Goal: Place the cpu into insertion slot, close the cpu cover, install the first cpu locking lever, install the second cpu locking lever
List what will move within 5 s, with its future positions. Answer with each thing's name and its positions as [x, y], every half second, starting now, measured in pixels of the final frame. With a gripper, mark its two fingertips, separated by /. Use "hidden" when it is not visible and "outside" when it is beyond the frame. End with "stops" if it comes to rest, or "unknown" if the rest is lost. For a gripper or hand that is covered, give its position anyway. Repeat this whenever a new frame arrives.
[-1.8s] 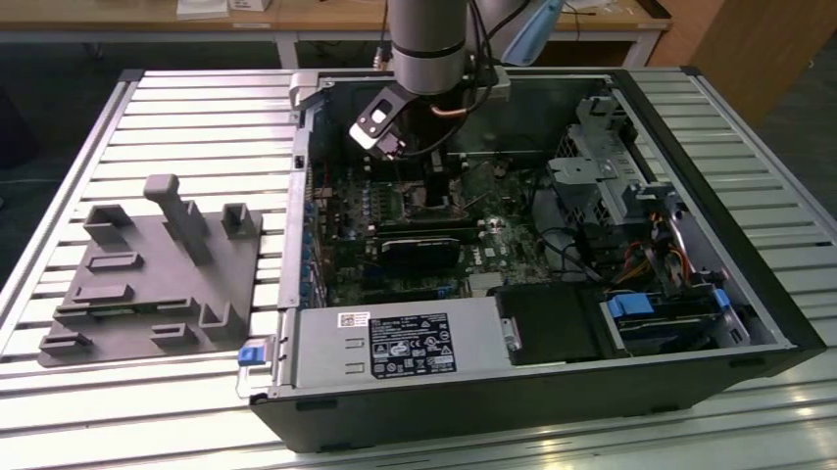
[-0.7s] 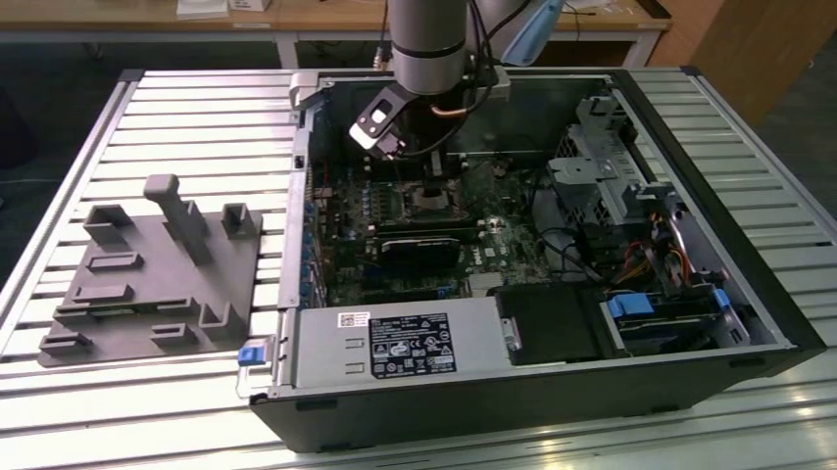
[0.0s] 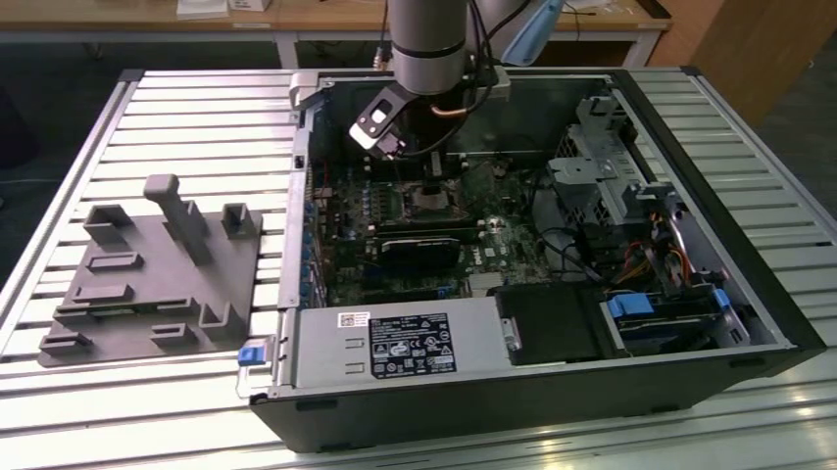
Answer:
gripper: [434, 199]/[434, 198] [434, 198]/[434, 198] [434, 194]/[434, 194] [435, 187]/[435, 187] [436, 181]/[436, 180] [437, 176]/[437, 175] [437, 175]/[437, 175] [437, 175]/[437, 175] [438, 175]/[438, 175] [445, 175]/[445, 175] [457, 174]/[457, 174]

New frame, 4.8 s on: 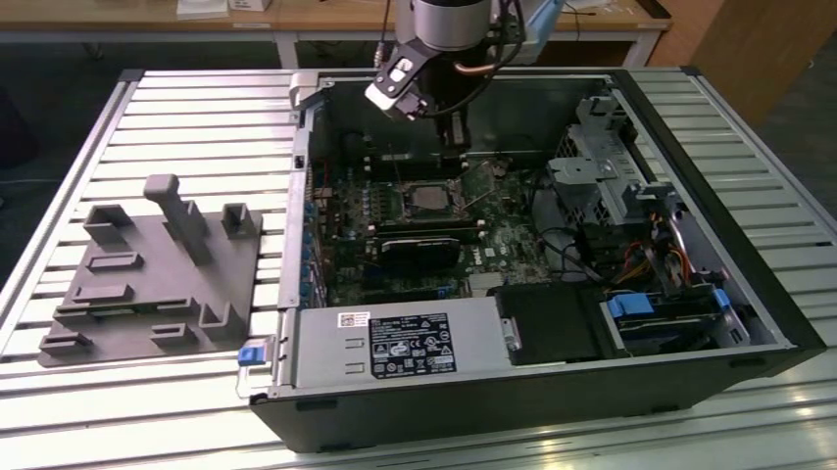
gripper: [452, 175]/[452, 174] [465, 174]/[465, 173] [477, 173]/[477, 173] [487, 173]/[487, 172] [497, 172]/[497, 172] [505, 172]/[504, 172] [508, 175]/[507, 175] [508, 179]/[508, 179] stops

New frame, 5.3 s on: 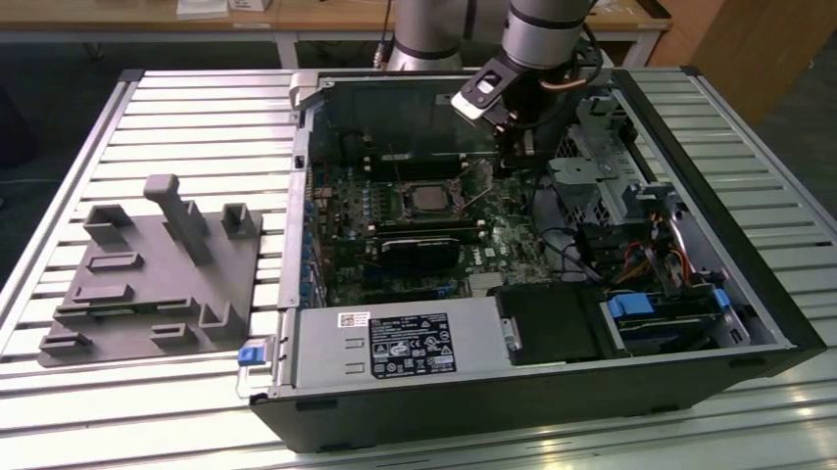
metal CPU socket cover: [475, 183] [474, 182] [474, 182] [473, 181] [469, 180] [464, 178] [458, 177] [451, 179] [436, 190] [430, 195] [430, 195]
gripper: [501, 182]/[501, 181] [500, 182]/[500, 181] [500, 182]/[500, 181] [496, 182]/[496, 182] [491, 182]/[491, 182] [483, 182]/[483, 182] [473, 182]/[473, 182] [465, 182]/[465, 182] [461, 183]/[461, 182] [457, 183]/[457, 183] [450, 185]/[449, 185]

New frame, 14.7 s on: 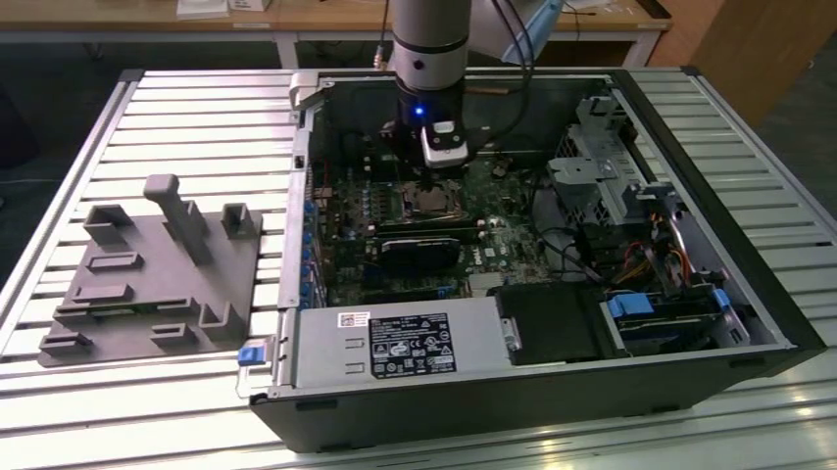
gripper: [430, 193]/[430, 193] [430, 192]/[430, 192] [429, 192]/[429, 192] [429, 192]/[429, 192] [429, 195]/[428, 195] [428, 197]/[428, 197] [426, 197]/[426, 197] [424, 198]/[424, 198] [422, 200]/[422, 200] [417, 201]/[416, 201] [414, 203]/[414, 203]

